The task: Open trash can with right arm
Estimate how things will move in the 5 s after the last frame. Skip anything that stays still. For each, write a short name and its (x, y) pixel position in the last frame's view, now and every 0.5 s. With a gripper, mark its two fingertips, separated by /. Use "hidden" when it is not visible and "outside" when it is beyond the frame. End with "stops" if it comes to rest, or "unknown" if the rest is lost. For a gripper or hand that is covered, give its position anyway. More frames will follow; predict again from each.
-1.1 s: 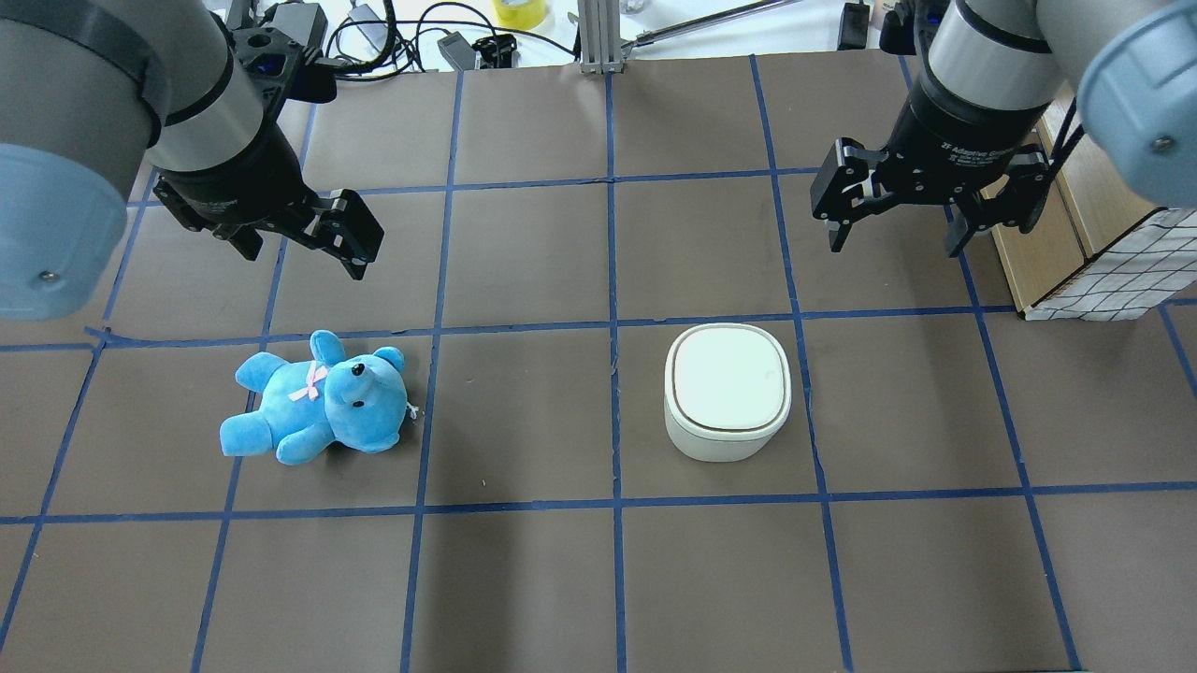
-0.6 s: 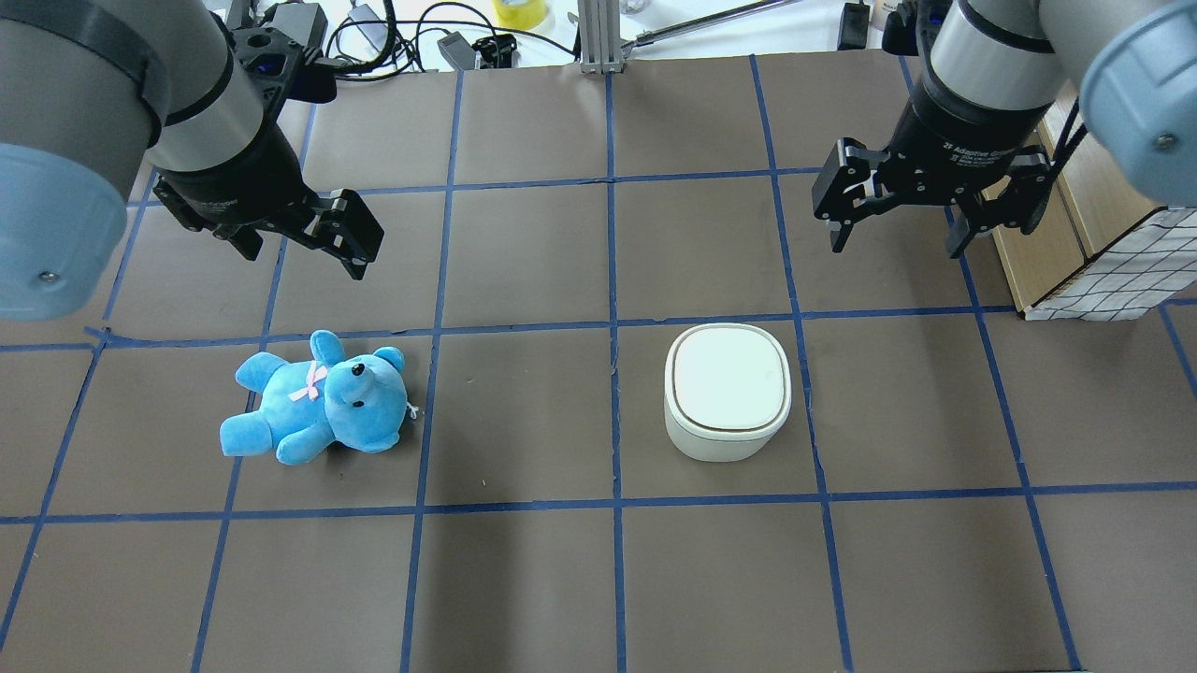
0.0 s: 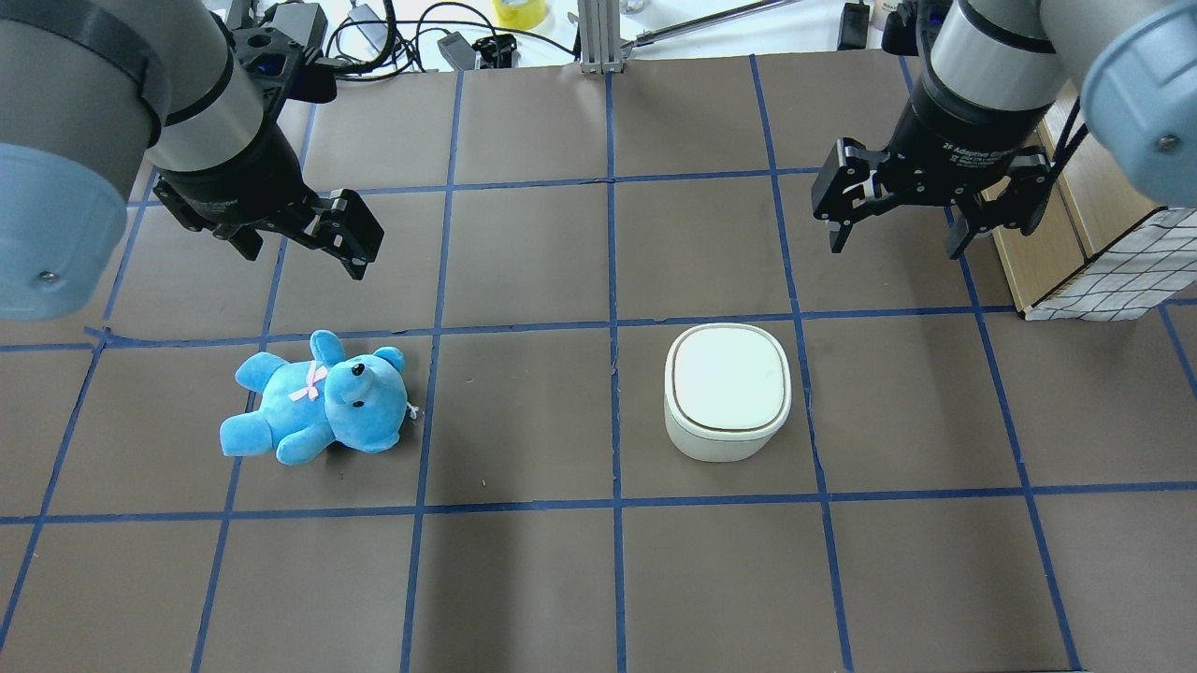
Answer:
robot's right gripper: (840, 246)/(947, 253) (844, 258)/(952, 264) (843, 258)/(952, 264) (842, 257)/(951, 263) (842, 258)/(951, 264) (841, 260)/(949, 266) (837, 264)/(945, 270) (827, 285)/(916, 296) (817, 319)/(832, 321) (787, 355)/(787, 355) (779, 366)/(779, 366)

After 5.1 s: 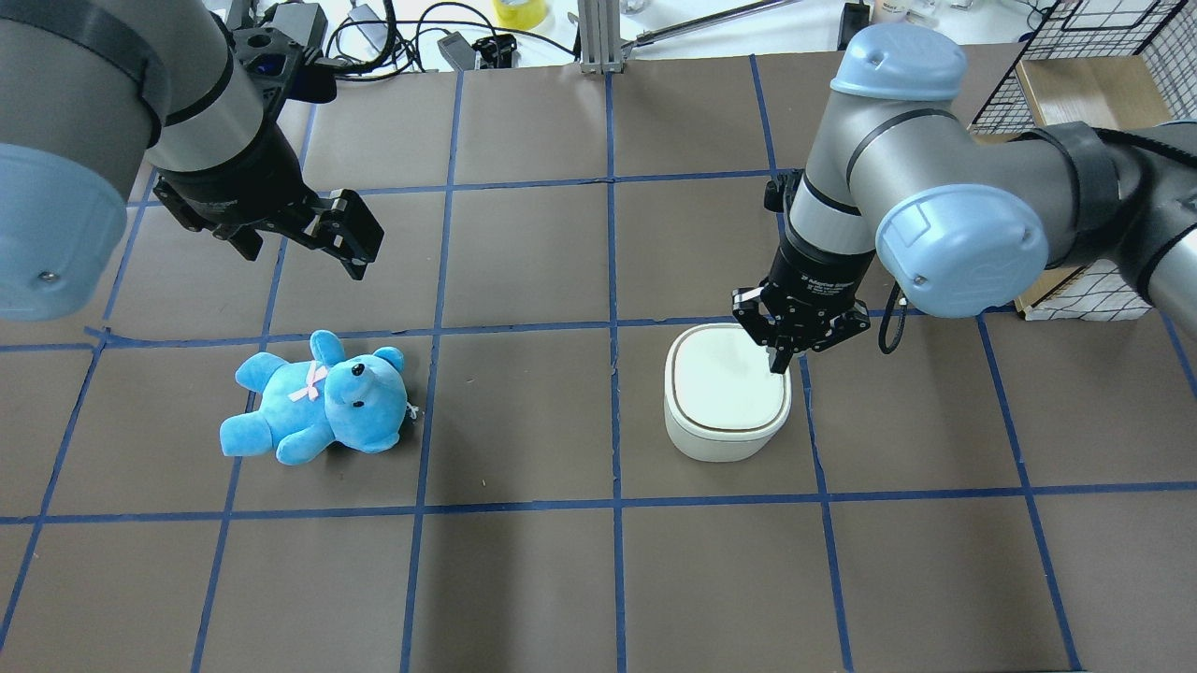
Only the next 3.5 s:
robot's right gripper: (778, 368)/(779, 368) (776, 380)/(776, 380) (775, 387)/(775, 387) (774, 389)/(774, 389) (778, 349)/(779, 349) (775, 269)/(839, 275) (794, 253)/(893, 259) (806, 261)/(910, 267)

